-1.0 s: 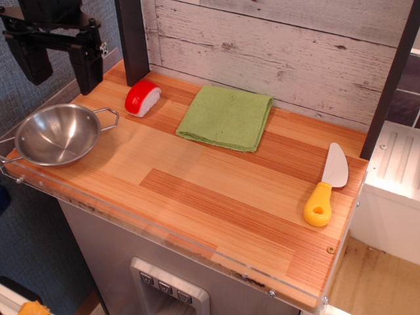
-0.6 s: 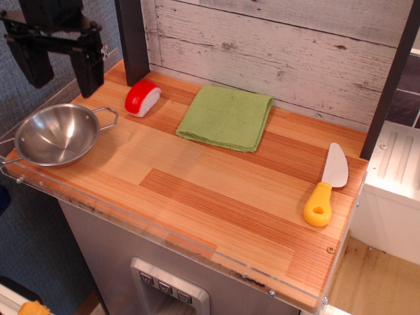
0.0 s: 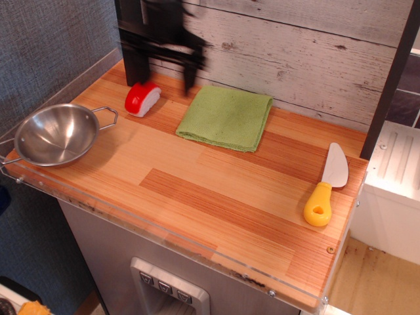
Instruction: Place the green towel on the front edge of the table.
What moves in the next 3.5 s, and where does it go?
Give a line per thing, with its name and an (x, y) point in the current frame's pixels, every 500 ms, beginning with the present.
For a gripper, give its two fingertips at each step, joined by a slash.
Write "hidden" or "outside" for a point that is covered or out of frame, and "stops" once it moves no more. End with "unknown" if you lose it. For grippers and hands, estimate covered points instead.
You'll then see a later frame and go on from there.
green towel: (226, 117) (226, 117) (226, 117) (221, 130) (201, 178) (199, 192) stops
black robot gripper: (138, 84)/(186, 94) (190, 104)/(230, 112) (199, 119)/(238, 127) (193, 131)/(231, 140) (170, 174)/(211, 185) (169, 179)/(210, 194) (170, 141)/(215, 163) (160, 135)/(207, 156)

